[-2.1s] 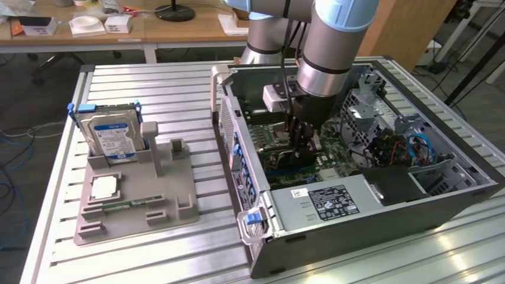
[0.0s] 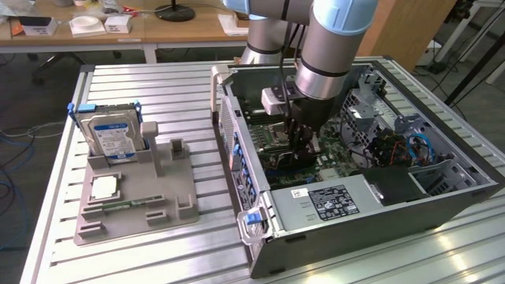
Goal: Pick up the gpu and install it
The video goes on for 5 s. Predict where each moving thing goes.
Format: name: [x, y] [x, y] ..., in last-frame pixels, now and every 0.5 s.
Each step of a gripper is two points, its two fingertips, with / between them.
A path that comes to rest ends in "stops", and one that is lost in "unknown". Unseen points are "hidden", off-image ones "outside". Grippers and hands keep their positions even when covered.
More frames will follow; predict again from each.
gripper: [290, 156]/[293, 162] [289, 156]/[291, 162] [288, 157]/[291, 163] [288, 157]/[291, 162] [288, 155]/[292, 164] [288, 152]/[293, 163] [290, 146]/[295, 155] [293, 146]/[294, 149] stops

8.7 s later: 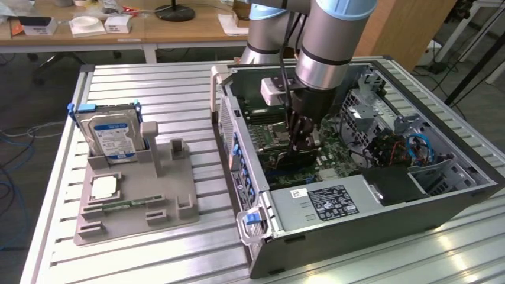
gripper: [292, 153]/[292, 153] [292, 151]/[292, 152] [291, 150]/[291, 150] [286, 149]/[286, 150] [281, 149]/[281, 149] [277, 148]/[277, 148] [273, 146]/[273, 146] [269, 146]/[269, 146] [264, 145]/[264, 145] [259, 145]/[259, 145] [253, 146]/[253, 146]

